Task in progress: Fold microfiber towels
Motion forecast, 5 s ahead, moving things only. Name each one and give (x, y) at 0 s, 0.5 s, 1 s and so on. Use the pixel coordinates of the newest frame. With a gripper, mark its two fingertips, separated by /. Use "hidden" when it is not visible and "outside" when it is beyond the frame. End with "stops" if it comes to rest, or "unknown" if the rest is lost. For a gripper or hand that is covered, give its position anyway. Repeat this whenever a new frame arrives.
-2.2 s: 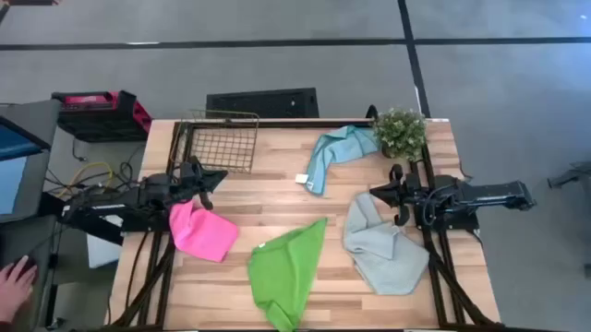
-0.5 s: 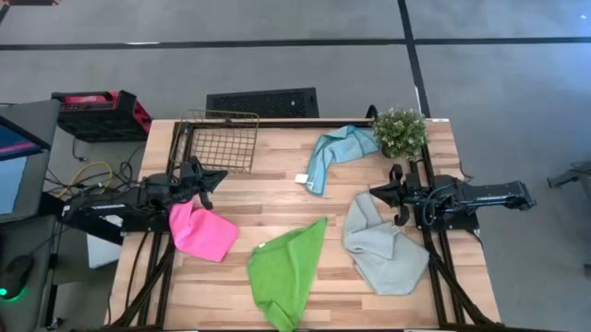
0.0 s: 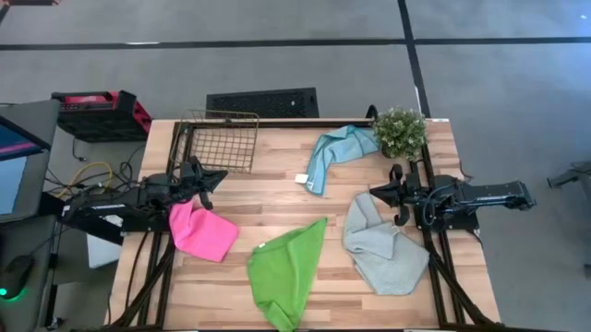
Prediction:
robot's left gripper: (229, 173)/(229, 173) (224, 165)/(224, 165) (240, 161)/(240, 161) (251, 174)/(251, 174) (247, 201)/(247, 201) (241, 222)/(241, 222) stops
robot's right gripper: (370, 192)/(369, 190) (370, 192)/(369, 190) (376, 180)/(376, 179) (377, 185)/(377, 185) (368, 206)/(368, 206) (353, 218)/(353, 216) (338, 222)/(337, 214) (326, 226)/(325, 219) (325, 221)/(323, 215) stops

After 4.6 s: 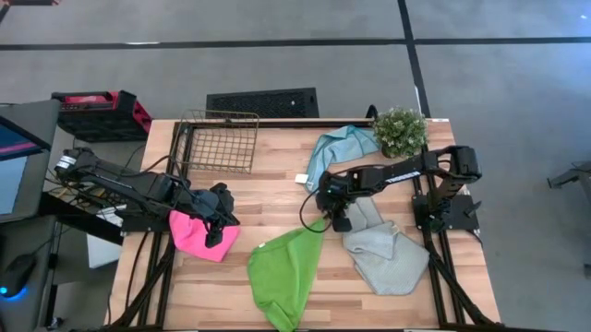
robot's left gripper: (240, 224)/(240, 224) (240, 224)/(240, 224) (240, 224)/(240, 224) (242, 221)/(242, 221) (248, 239)/(248, 243) (253, 256)/(252, 262) stops

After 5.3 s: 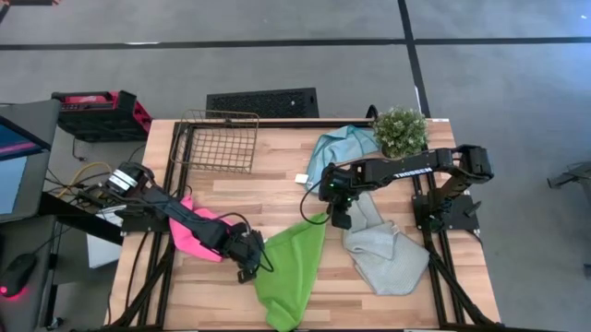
green microfiber towel: (287, 268) (284, 263) (275, 231) (287, 201) (298, 167) (302, 145) (309, 168) (312, 194) (312, 197) (309, 169) (309, 191)
robot's left gripper: (252, 259)/(253, 261) (244, 253)/(244, 253) (242, 214)/(242, 214) (245, 174)/(245, 174) (253, 138)/(253, 138) (256, 111)/(256, 111) (265, 170)/(265, 170) (259, 209)/(259, 209) (266, 199)/(266, 199) (270, 143)/(270, 143) (260, 185)/(260, 185)
robot's right gripper: (326, 214)/(326, 213) (326, 206)/(326, 206) (332, 189)/(332, 188) (350, 182)/(350, 182) (357, 153)/(357, 153) (368, 123)/(368, 122) (364, 170)/(364, 169) (367, 207)/(367, 206) (360, 193)/(360, 192) (356, 146)/(357, 145) (360, 179)/(361, 178)

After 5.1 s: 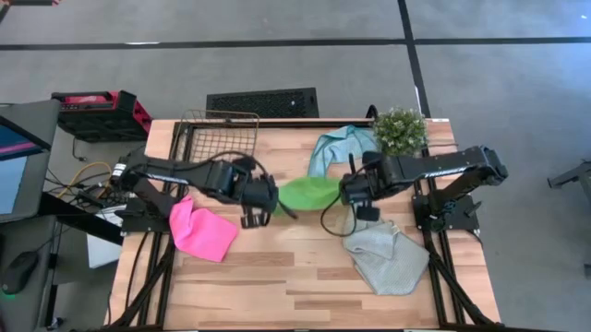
green microfiber towel: (309, 196) (312, 210) (314, 223) (312, 222) (309, 217) stops
robot's left gripper: (259, 195)/(259, 195) (271, 243)/(271, 243) (278, 271)/(278, 271) (269, 249)/(269, 249) (265, 227)/(265, 227) (263, 218)/(263, 218) (262, 208)/(267, 213) (263, 208)/(270, 215) stops
robot's right gripper: (363, 188)/(363, 188) (372, 221)/(371, 221) (374, 235)/(374, 235) (360, 209)/(360, 209) (355, 190)/(355, 189) (352, 186)/(353, 184) (350, 188)/(352, 181) (363, 210)/(368, 202) (359, 205)/(364, 200) (359, 206)/(365, 201) (355, 209)/(361, 204)

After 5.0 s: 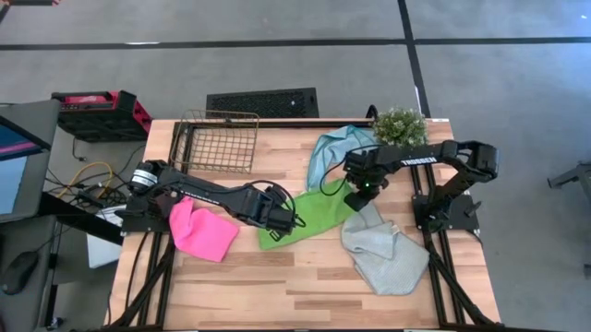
green microfiber towel: (307, 215) (304, 216) (297, 218) (290, 220) (284, 222) (279, 223) stops
robot's left gripper: (266, 208)/(272, 215) (265, 209)/(271, 216) (262, 211)/(269, 218) (256, 205)/(263, 212) (256, 205)/(263, 212) (252, 206)/(259, 213) (250, 206)/(257, 213) (249, 209)/(256, 215) (238, 224)/(245, 230) (261, 237)/(265, 245) (266, 235)/(267, 244)
robot's right gripper: (355, 209)/(361, 204) (350, 208)/(351, 207) (331, 204)/(331, 204) (308, 210)/(308, 209) (286, 221)/(286, 221) (267, 221)/(267, 221) (268, 225)/(268, 221) (270, 227)/(271, 217) (300, 220)/(298, 208) (311, 211)/(307, 198) (311, 211)/(308, 197)

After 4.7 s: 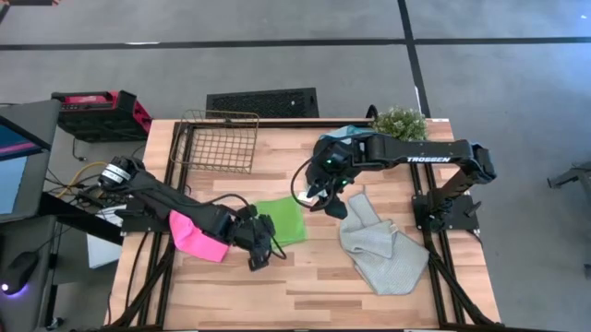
robot's left gripper: (267, 236)/(269, 245) (265, 236)/(266, 244) (265, 240)/(266, 249) (263, 242)/(265, 250) (262, 241)/(263, 249) (261, 248)/(261, 249) (263, 251)/(263, 251) (271, 243)/(271, 243) (275, 239)/(275, 239) stops
robot's right gripper: (311, 211)/(308, 197) (312, 211)/(308, 197) (314, 213)/(310, 199) (314, 213)/(310, 198) (314, 213)/(310, 198) (318, 214)/(313, 200) (318, 224)/(311, 210) (305, 233)/(299, 219) (300, 236)/(295, 222) (301, 243)/(296, 229) (302, 236)/(299, 222)

